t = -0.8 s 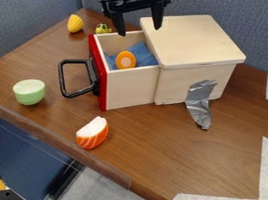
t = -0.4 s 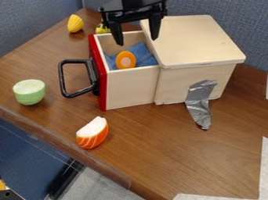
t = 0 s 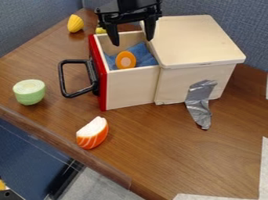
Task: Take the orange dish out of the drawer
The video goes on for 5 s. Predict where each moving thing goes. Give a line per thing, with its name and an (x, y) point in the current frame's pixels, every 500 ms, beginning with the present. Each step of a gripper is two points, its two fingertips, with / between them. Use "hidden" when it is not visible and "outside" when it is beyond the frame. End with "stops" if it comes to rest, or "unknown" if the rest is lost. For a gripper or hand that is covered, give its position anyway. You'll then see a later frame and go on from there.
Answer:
orange round dish: (126, 61) (126, 61) (126, 61) (124, 61) (120, 61) (121, 62) (122, 46) (98, 23) (78, 15) (66, 29) (53, 42)
black gripper: (117, 46)/(149, 40) (112, 48)/(144, 44) (107, 51)/(139, 47) (108, 58)/(139, 55) (108, 64)/(133, 62) (109, 64)/(134, 62) (109, 50)/(135, 45) (85, 28)/(110, 22) (65, 20)/(90, 14) (54, 33)/(77, 27) (43, 46)/(63, 40)

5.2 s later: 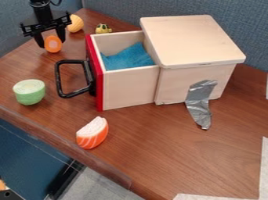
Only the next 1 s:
black gripper: (43, 48)/(63, 42) (41, 48)/(66, 42) (40, 40)/(67, 32)

